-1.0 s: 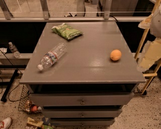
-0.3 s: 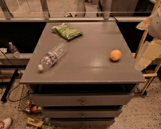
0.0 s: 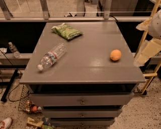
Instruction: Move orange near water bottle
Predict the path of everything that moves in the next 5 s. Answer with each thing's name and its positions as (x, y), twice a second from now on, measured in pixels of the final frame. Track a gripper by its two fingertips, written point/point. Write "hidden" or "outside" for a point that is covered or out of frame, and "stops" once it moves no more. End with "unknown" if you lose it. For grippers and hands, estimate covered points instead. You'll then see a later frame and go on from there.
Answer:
orange: (116, 55) (116, 55) (116, 55) (116, 55) (116, 56) (115, 57) (114, 54) (111, 50) (104, 47) (89, 42) (77, 44)
robot gripper: (136, 64)/(137, 27) (130, 63)/(131, 32) (125, 65)/(125, 37) (121, 67)/(120, 42) (117, 66)/(115, 48) (114, 63)/(113, 52) (112, 60)/(111, 49) (109, 56)/(108, 46) (103, 53)/(101, 42) (88, 48)/(86, 38) (76, 50)/(75, 40)

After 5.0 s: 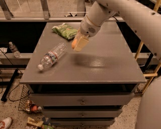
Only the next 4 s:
orange: (77, 44) (73, 48) (70, 50) (68, 52) (68, 53) (68, 54) (68, 55) stops
robot gripper: (76, 50)/(75, 40) (71, 54)/(72, 43) (68, 56)/(69, 46) (66, 58)/(67, 47) (65, 59)/(67, 48) (65, 61)/(67, 46) (64, 64)/(67, 42) (73, 59)/(77, 37) (83, 54)/(88, 31)

